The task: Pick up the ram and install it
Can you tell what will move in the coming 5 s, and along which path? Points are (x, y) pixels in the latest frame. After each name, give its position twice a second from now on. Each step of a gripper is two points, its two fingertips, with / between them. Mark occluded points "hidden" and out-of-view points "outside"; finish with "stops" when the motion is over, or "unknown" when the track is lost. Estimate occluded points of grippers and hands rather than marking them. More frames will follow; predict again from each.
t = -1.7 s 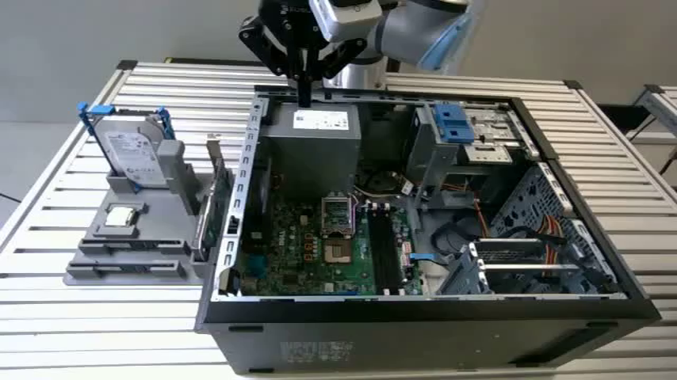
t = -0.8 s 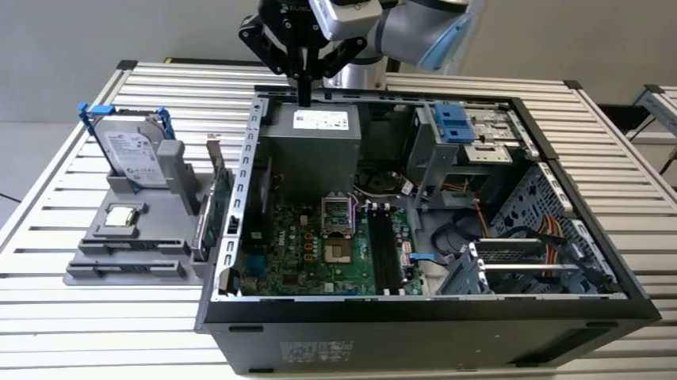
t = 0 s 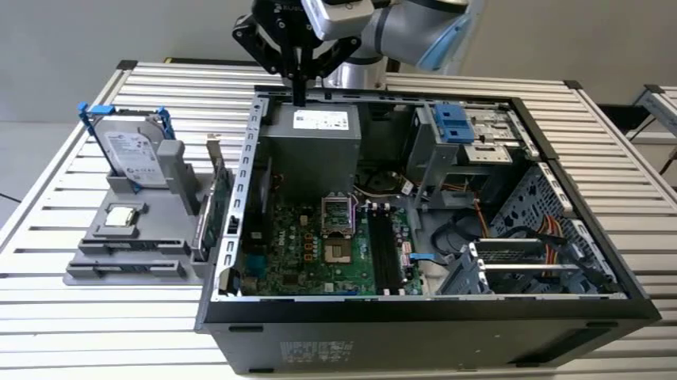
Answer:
gripper: (302, 102)/(302, 102) (295, 102)/(295, 102) (290, 101)/(290, 101) (286, 101)/(286, 101) (281, 101)/(281, 101) (276, 101)/(276, 101) (272, 101)/(272, 101) (267, 101)/(267, 101) (263, 101)/(263, 101) (258, 100)/(258, 100) (254, 100)/(254, 100)

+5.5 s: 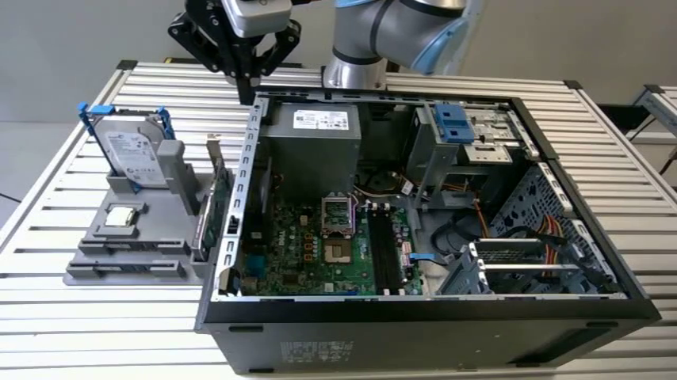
gripper: (250, 100)/(250, 100) (246, 100)/(246, 100) (242, 100)/(242, 100) (237, 100)/(237, 100) (233, 100)/(233, 100) (229, 100)/(229, 100) (224, 99)/(224, 99) (220, 99)/(220, 99) (216, 99)/(216, 99) (212, 99)/(212, 99) (209, 99)/(209, 99)

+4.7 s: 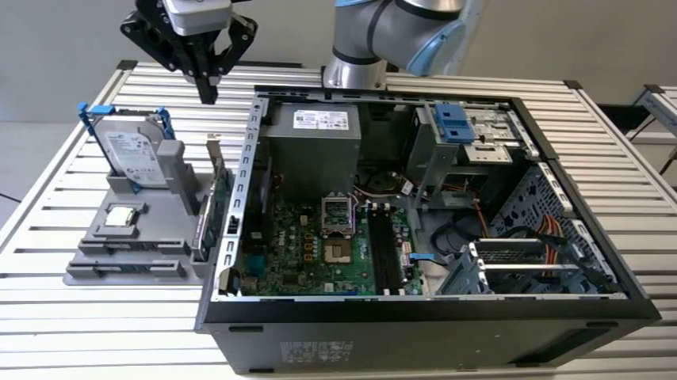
gripper: (211, 99)/(211, 99) (208, 99)/(208, 99) (205, 99)/(205, 99) (203, 99)/(203, 99) (200, 99)/(200, 99) (197, 99)/(197, 99) (194, 99)/(194, 99) (190, 99)/(190, 99) (187, 98)/(187, 98) (184, 98)/(184, 98) (180, 98)/(180, 98)

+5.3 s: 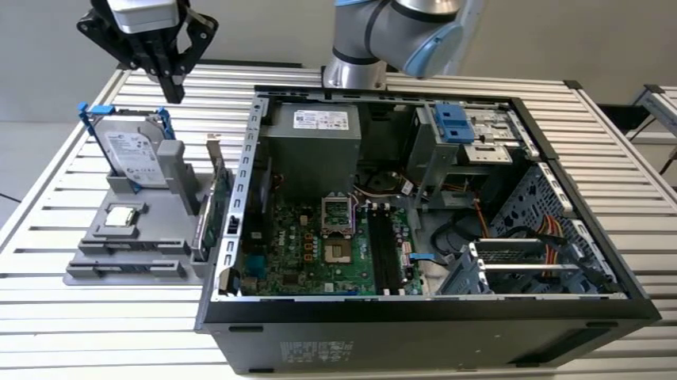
gripper: (178, 98)/(178, 98) (174, 98)/(174, 98) (170, 98)/(170, 98) (167, 98)/(167, 98) (163, 98)/(163, 98) (159, 98)/(159, 98) (155, 97)/(155, 97) (151, 97)/(151, 97) (147, 97)/(147, 97) (143, 97)/(143, 97) (139, 97)/(139, 97)

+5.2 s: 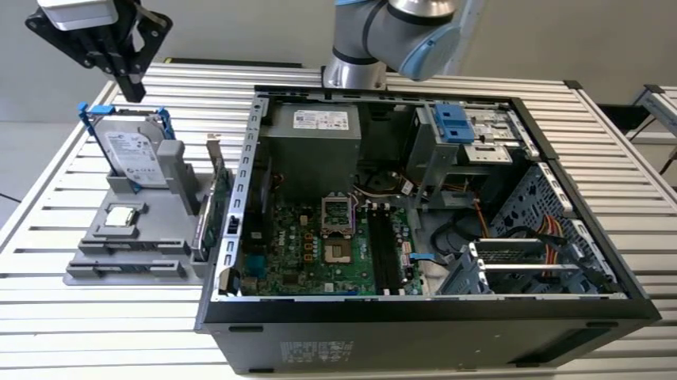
gripper: (137, 97)/(137, 97) (134, 97)/(134, 97) (130, 97)/(130, 97) (126, 97)/(126, 97) (122, 97)/(122, 97) (119, 96)/(119, 96) (115, 96)/(115, 96) (111, 96)/(111, 96) (108, 96)/(108, 96) stops

